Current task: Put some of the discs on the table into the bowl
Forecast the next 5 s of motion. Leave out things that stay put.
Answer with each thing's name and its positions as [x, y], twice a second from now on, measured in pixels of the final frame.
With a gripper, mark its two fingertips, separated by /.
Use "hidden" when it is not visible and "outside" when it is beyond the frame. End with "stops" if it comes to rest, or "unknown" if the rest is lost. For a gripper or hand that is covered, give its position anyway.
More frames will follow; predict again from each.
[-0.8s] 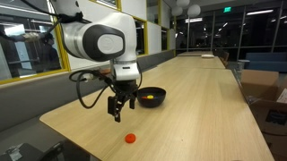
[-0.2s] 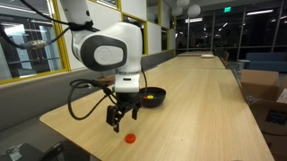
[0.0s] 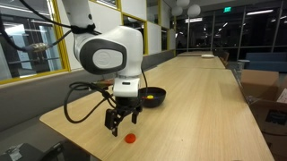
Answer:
orange disc: [130, 138] [130, 138] [130, 138] [130, 138] [130, 138] [130, 138] [131, 137] [137, 136] [143, 135] [151, 123] [159, 99]
gripper: [116, 134]/[133, 123] [115, 142]/[134, 131] [117, 144]/[137, 133] [119, 144]/[139, 132] [121, 144]/[140, 132] [121, 145]/[141, 132] [127, 143]/[139, 135] [131, 142]/[141, 135] [139, 141]/[147, 134] [147, 133]/[153, 126] [159, 103]/[161, 97]

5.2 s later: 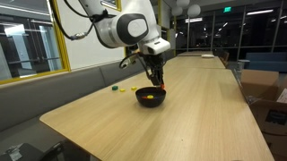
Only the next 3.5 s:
orange disc: [162, 86] [154, 72] [152, 73] [150, 75] [146, 82] [146, 98] stops
gripper: [161, 90]/[162, 85] [155, 74]/[154, 71] [154, 76]/[153, 73] [152, 78]/[151, 74] [146, 81]/[145, 77] [146, 80]/[142, 74] [133, 61]/[127, 62] [103, 43]/[95, 48]

